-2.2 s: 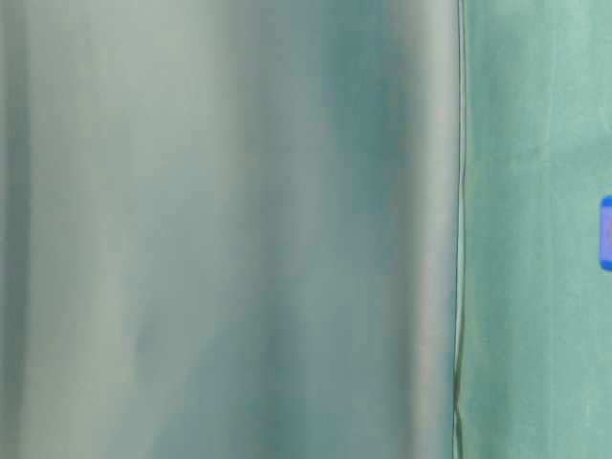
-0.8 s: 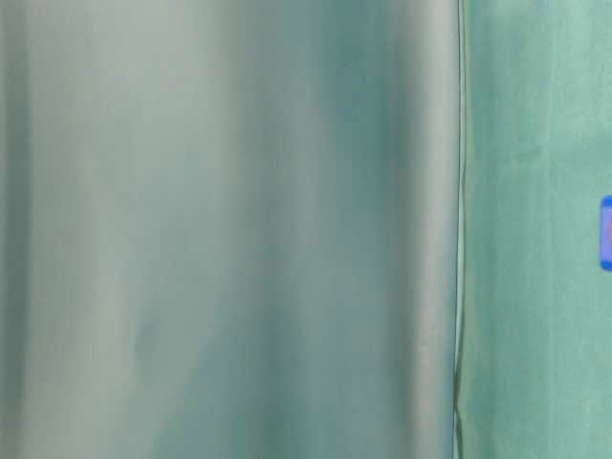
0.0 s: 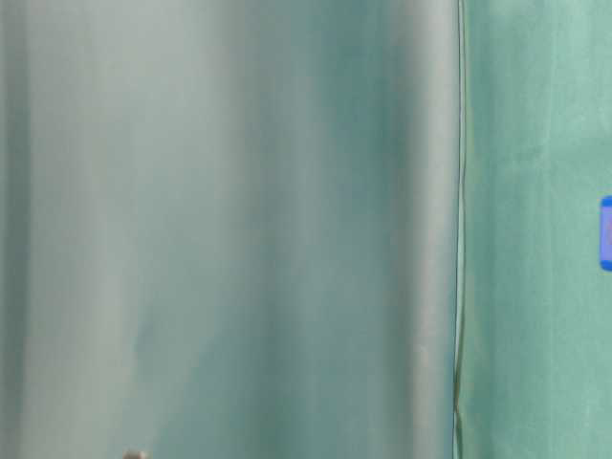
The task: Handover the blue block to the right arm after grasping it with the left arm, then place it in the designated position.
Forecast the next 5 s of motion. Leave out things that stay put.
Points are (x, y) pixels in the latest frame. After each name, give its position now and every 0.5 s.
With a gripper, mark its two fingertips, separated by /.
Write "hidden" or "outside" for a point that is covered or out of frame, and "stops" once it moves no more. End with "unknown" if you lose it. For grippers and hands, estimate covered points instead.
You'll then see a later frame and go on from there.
left gripper: (130, 454)/(142, 453) (121, 328)/(148, 319) (120, 233)/(151, 234) (229, 213)/(227, 208) (312, 228)/(302, 215) (340, 236)/(331, 220) (339, 236)/(330, 220) (341, 237)/(332, 221) (413, 240)/(404, 226) (494, 244)/(486, 230) (542, 246)/(537, 229)

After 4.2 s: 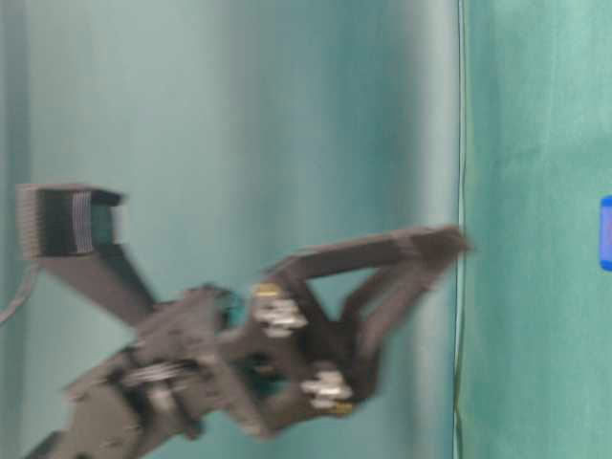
blue block: (606, 233) (606, 233) (606, 233) (606, 233) (608, 237) (603, 238) (541, 236) (349, 237) (157, 246) (126, 247) (126, 247)
left gripper: (467, 242)/(457, 230) (515, 245)/(508, 229) (563, 248)/(560, 229) (610, 251)/(610, 228) (610, 248)/(610, 230) (610, 246)/(610, 231) (572, 240)/(571, 229) (376, 233)/(367, 228) (173, 237)/(176, 241) (141, 237)/(146, 243) (142, 237)/(147, 243)

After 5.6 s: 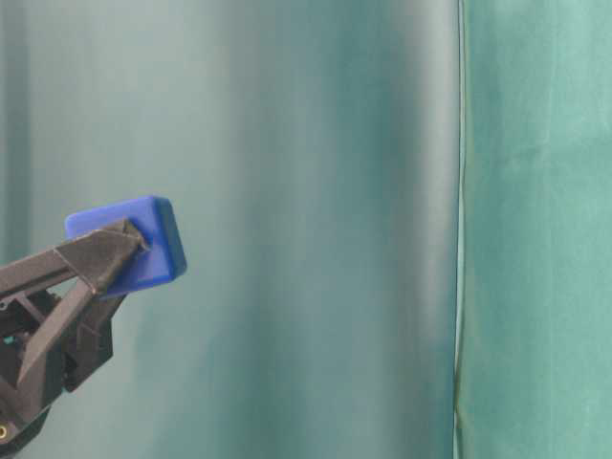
blue block: (126, 247) (103, 250) (62, 300) (42, 322) stops
left gripper: (142, 237)/(146, 243) (116, 236)/(124, 243) (55, 284)/(85, 291) (28, 305)/(67, 312) stops

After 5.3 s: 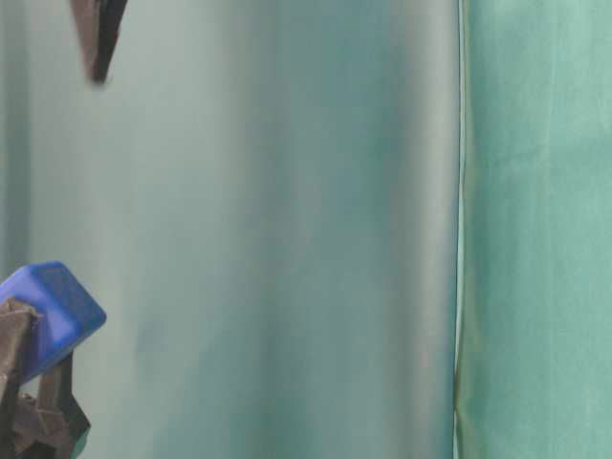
blue block: (42, 322) (40, 321) (39, 319) (36, 319) (34, 319) (33, 319) (33, 319) (38, 286) (40, 245) (51, 227) (67, 219)
left gripper: (28, 305)/(67, 312) (24, 306)/(64, 313) (20, 307)/(61, 314) (17, 308)/(58, 315) (14, 308)/(55, 316) (11, 309)/(54, 317) (6, 316)/(65, 319) (1, 356)/(64, 331) (0, 390)/(56, 349) (2, 398)/(58, 357) (6, 398)/(66, 359)
right gripper: (95, 82)/(101, 78) (82, 195)/(90, 189) (70, 307)/(80, 300) (62, 352)/(73, 344) (59, 354)/(71, 346) (55, 355)/(68, 347) (55, 353)/(67, 347) (66, 318)/(78, 312) (63, 276)/(76, 270) (50, 264)/(61, 253) (44, 265)/(52, 246)

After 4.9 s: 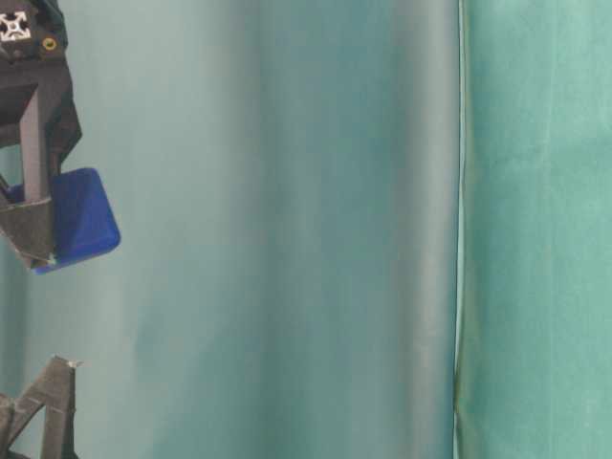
blue block: (65, 220) (76, 215) (87, 210) (89, 208) (89, 208) (95, 207) (138, 201) (181, 195) (225, 188) (400, 228) (563, 246)
right gripper: (42, 266)/(50, 247) (55, 262)/(61, 243) (67, 257)/(71, 239) (70, 256)/(74, 238) (70, 256)/(74, 238) (77, 254)/(81, 236) (125, 249)/(126, 232) (173, 243)/(171, 227) (221, 237)/(215, 223) (413, 280)/(398, 271) (601, 297)/(570, 296)

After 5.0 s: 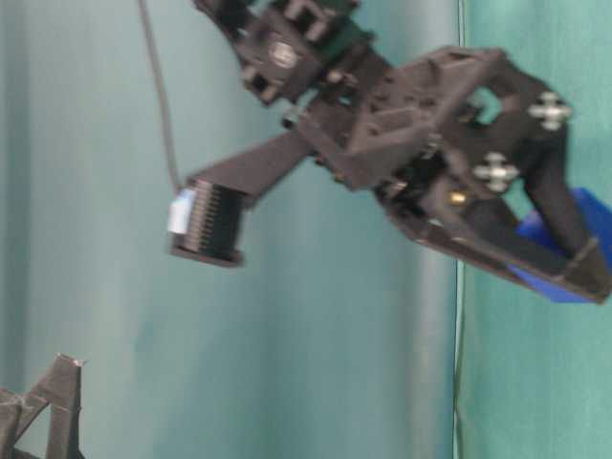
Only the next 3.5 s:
blue block: (566, 247) (578, 259) (590, 271) (599, 265) (605, 248) stops
right gripper: (604, 297)/(574, 296) (607, 303)/(586, 306) (610, 309)/(598, 315) (610, 309)/(601, 317) (610, 304)/(598, 315) (606, 306)/(585, 312) (392, 289)/(382, 282) (180, 231)/(191, 220)

